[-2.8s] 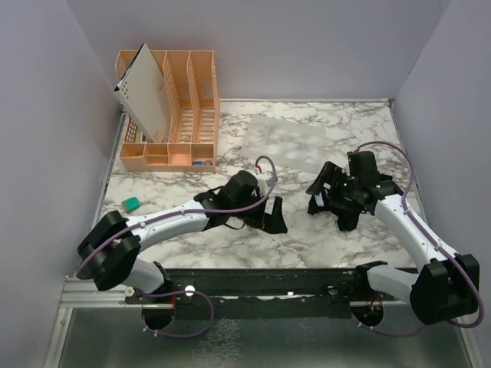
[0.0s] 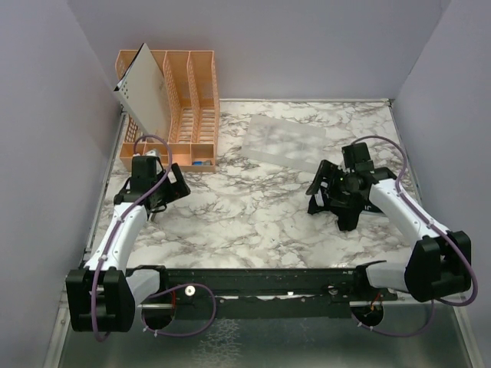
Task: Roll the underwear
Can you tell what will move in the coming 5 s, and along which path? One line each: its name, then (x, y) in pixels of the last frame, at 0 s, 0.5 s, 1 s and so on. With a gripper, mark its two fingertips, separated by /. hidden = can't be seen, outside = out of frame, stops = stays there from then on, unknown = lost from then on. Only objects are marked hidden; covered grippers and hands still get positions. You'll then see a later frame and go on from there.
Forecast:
black underwear with white trim: (348, 195) (348, 195) (348, 195) (348, 194) (338, 149) (304, 145) (271, 185) (295, 203) (323, 201) (328, 200) (328, 200)
robot's left gripper: (166, 199)/(189, 190) (182, 197)/(205, 191) (190, 200)/(214, 198) (185, 196)/(210, 194) (184, 195)/(210, 193) (196, 193)/(219, 193) (186, 188)/(211, 188) (179, 188)/(205, 186) (181, 190)/(207, 188) (215, 204)/(236, 206) (217, 206)/(239, 208)
robot's right gripper: (308, 192)/(331, 203) (334, 195)/(354, 205) (325, 172)/(343, 180) (338, 186)/(338, 186) (354, 124)/(354, 124) (307, 144)/(307, 144) (282, 172)/(282, 172) (302, 174)/(302, 174) (330, 170)/(351, 174) (297, 173)/(314, 171) (293, 173)/(308, 168)

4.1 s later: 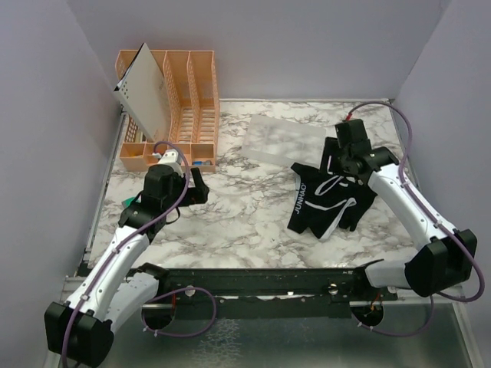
black underwear with white trim: (328, 200) (328, 200) (328, 200) (314, 195) (307, 193) (302, 191) (303, 190) (285, 196) (263, 204) (247, 212) (252, 215)
robot's left gripper: (183, 191)/(208, 189) (220, 207)/(240, 210) (217, 206)/(239, 207) (231, 211)/(250, 214) (258, 219)/(279, 225) (251, 191)/(270, 192) (263, 188)/(273, 189) (268, 186)/(268, 186) (243, 163)/(243, 163) (209, 194)/(209, 194) (221, 201)/(221, 201)
robot's right gripper: (323, 168)/(343, 171) (292, 174)/(310, 171) (296, 172)/(308, 167) (310, 155)/(311, 155) (321, 170)/(321, 170) (319, 169)/(320, 169) (317, 169)/(318, 169) (319, 162)/(319, 162) (310, 166)/(311, 166) (289, 207)/(290, 207) (291, 204)/(292, 204)

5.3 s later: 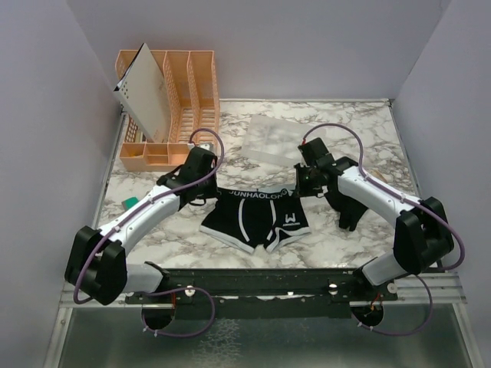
black underwear with white trim: (255, 218) (247, 213) stops
robot's left gripper: (216, 191)/(217, 191) (195, 190)/(215, 187) (189, 211)/(212, 202) (196, 234)/(216, 222) (212, 234)/(216, 231) (215, 221)/(215, 221) (210, 223)/(210, 223) (206, 228)/(208, 227) (190, 224)/(213, 211) (182, 206)/(203, 192) (183, 210)/(202, 195)
robot's right gripper: (297, 195)/(298, 195) (300, 183)/(320, 182) (298, 206)/(316, 209) (291, 224)/(307, 228) (290, 225)/(295, 226) (292, 228)/(292, 228) (292, 242)/(292, 242) (292, 230)/(300, 233) (276, 192)/(300, 195) (273, 187)/(295, 188) (273, 186)/(288, 187)

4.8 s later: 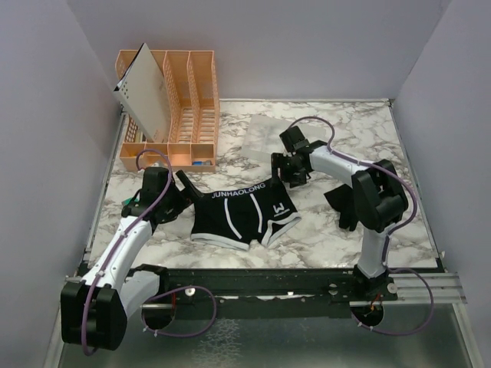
black underwear with white trim: (245, 213) (245, 213) (245, 213) (245, 213) (245, 213) (245, 213) (245, 212) (243, 202) (247, 208) (252, 220) (252, 210)
robot's left gripper: (182, 209)/(202, 194) (183, 210)/(203, 195) (183, 211)/(202, 196) (183, 214)/(202, 200) (188, 205)/(203, 195) (194, 201)/(202, 196) (201, 197)/(201, 197) (191, 177)/(191, 177) (186, 197)/(186, 197) (204, 208)/(204, 208) (200, 185)/(213, 178)
robot's right gripper: (272, 186)/(290, 187) (275, 186)/(285, 187) (274, 187)/(286, 187) (269, 177)/(280, 177) (271, 178)/(280, 178) (272, 180)/(279, 180) (274, 177)/(274, 177) (292, 174)/(292, 174) (301, 210)/(301, 210) (295, 197)/(295, 197) (288, 173)/(301, 174)

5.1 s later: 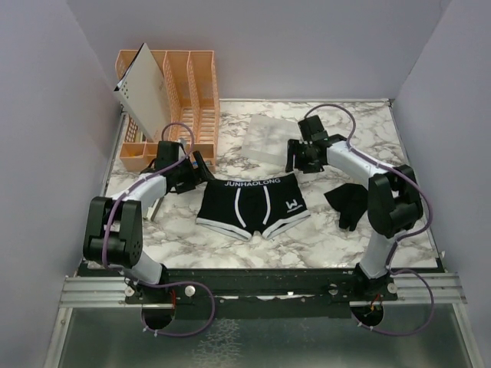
black underwear with white trim: (252, 206) (252, 206) (254, 209) (259, 218) stops
robot's left gripper: (196, 186)/(214, 177) (226, 193)/(242, 190) (218, 220)/(234, 215) (221, 224)/(241, 216) (223, 197)/(244, 190) (246, 191)/(264, 188) (286, 174)/(300, 173) (298, 183)/(311, 182) (296, 192)/(308, 191) stops
robot's right gripper: (287, 171)/(303, 172) (281, 209)/(287, 211) (292, 220)/(297, 221) (294, 210)/(310, 215) (309, 215)/(326, 221) (312, 216)/(320, 219) (316, 221)/(317, 222) (316, 223)/(318, 224) (316, 223)/(317, 224) (314, 223)/(316, 224) (311, 223)/(312, 224)

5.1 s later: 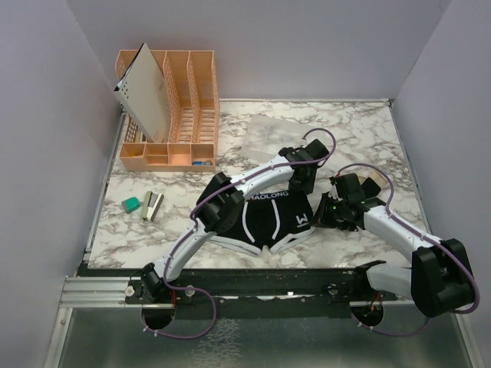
black underwear with white trim: (260, 218) (262, 217) (267, 215) (273, 211) (266, 211) (260, 211) (257, 211) stops
robot's left gripper: (297, 191)/(305, 192) (300, 191)/(301, 191) (305, 190)/(305, 190) (308, 169)/(308, 169) (288, 165)/(288, 165) (256, 167)/(256, 167) (238, 174)/(238, 174) (233, 180)/(233, 180) (230, 184)/(236, 182) (223, 181)/(234, 177) (211, 208)/(224, 204)
robot's right gripper: (311, 223)/(312, 224) (309, 221)/(310, 222) (324, 207)/(324, 207) (320, 205)/(320, 205) (296, 204)/(296, 204) (260, 212)/(260, 212) (245, 218)/(245, 218) (240, 219)/(241, 219) (232, 220)/(240, 220) (249, 217)/(260, 217) (258, 221)/(273, 222)

